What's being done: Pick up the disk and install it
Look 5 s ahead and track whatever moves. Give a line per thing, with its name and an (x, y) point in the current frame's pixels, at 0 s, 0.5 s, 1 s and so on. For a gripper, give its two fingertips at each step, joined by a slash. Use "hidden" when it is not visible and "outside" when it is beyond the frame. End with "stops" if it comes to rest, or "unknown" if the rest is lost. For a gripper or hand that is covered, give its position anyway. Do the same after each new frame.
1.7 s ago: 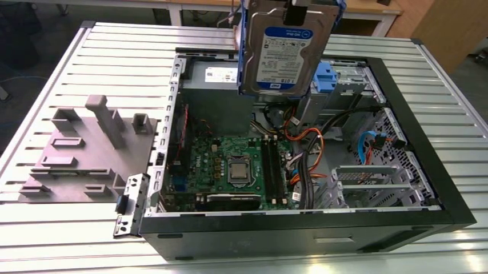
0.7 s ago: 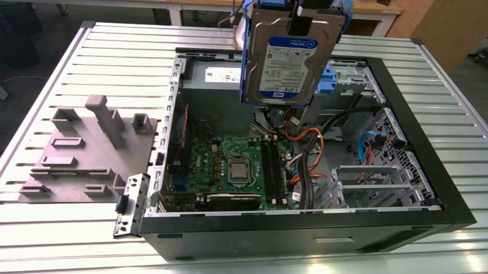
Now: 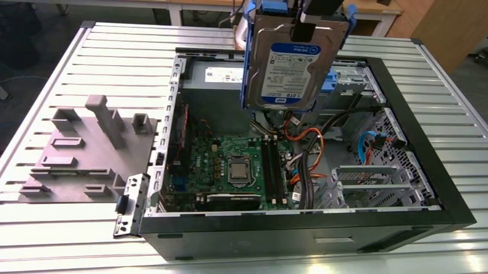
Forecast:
hard disk in blue caddy: (293, 58) (295, 63) (297, 68) (298, 74) (300, 80) (302, 86) (304, 92) (306, 98) (307, 104) (309, 110) (313, 114)
gripper: (298, 27)/(300, 40) (300, 31)/(303, 44) (302, 36)/(305, 50) (303, 42)/(307, 56) (305, 48)/(308, 62) (307, 54)/(310, 69) (308, 60)/(312, 76) (310, 67)/(314, 84) (312, 74)/(316, 92) (313, 82)/(317, 100) (316, 85)/(320, 104)

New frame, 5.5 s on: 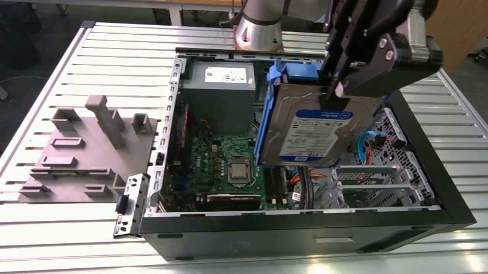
hard disk in blue caddy: (323, 116) (338, 116) (355, 116) (367, 117) (379, 118) (390, 119) (400, 119) (404, 122) (407, 125) (410, 128) (413, 131)
gripper: (326, 86)/(331, 105) (341, 87)/(346, 106) (356, 88)/(363, 106) (369, 89)/(377, 107) (382, 90)/(390, 108) (395, 90)/(403, 109) (404, 92)/(413, 110) (411, 94)/(420, 112) (415, 97)/(424, 115) (418, 100)/(428, 119) (421, 103)/(431, 121)

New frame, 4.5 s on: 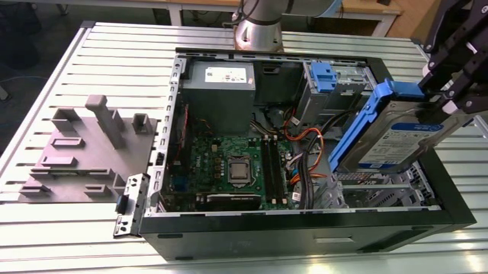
hard disk in blue caddy: (410, 128) (413, 131) (416, 133) (418, 135) (420, 135) (421, 136) (422, 137) (421, 138) stops
gripper: (418, 100)/(428, 119) (421, 103)/(431, 121) (424, 106)/(434, 124) (426, 109)/(436, 127) (429, 110)/(440, 128) (431, 111)/(441, 129) (431, 111)/(441, 129) (429, 114)/(439, 132) stops

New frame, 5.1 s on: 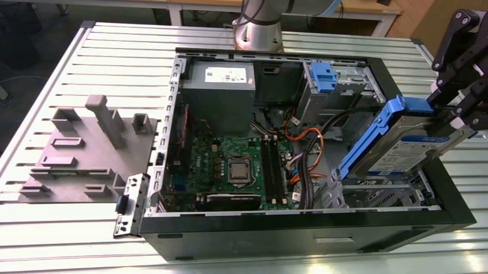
hard disk in blue caddy: (418, 139) (417, 139) (416, 140) (416, 141) (415, 142) (414, 143) (412, 145) (410, 146) (408, 149) (403, 153) (400, 156)
gripper: (427, 114)/(436, 132) (425, 116)/(434, 133) (425, 116)/(434, 133) (424, 116)/(434, 134) (423, 117)/(433, 135) (421, 120)/(430, 137) (420, 121)/(429, 138) (417, 123)/(427, 140) (413, 128)/(422, 145) (409, 132)/(417, 149) (405, 136)/(413, 153)

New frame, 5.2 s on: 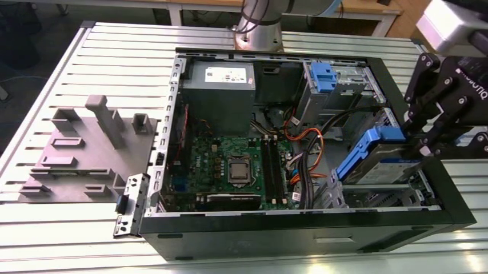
hard disk in blue caddy: (398, 158) (395, 160) (392, 163) (389, 166) (386, 169) (383, 172) (380, 175) (376, 178) (372, 182) (369, 185) (365, 188)
gripper: (403, 138)/(411, 155) (399, 142)/(407, 159) (395, 146)/(403, 163) (392, 150)/(399, 166) (389, 154)/(395, 170) (385, 157)/(392, 173) stops

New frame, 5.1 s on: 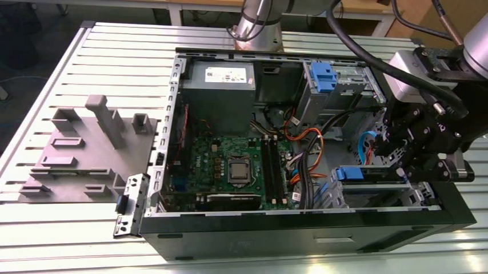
gripper: (383, 155)/(391, 175) (383, 155)/(391, 175) (383, 155)/(391, 175) (385, 153)/(393, 173) (384, 151)/(392, 171) (381, 145)/(389, 164) (381, 140)/(389, 159) (381, 136)/(389, 155) (378, 128)/(386, 147) stops

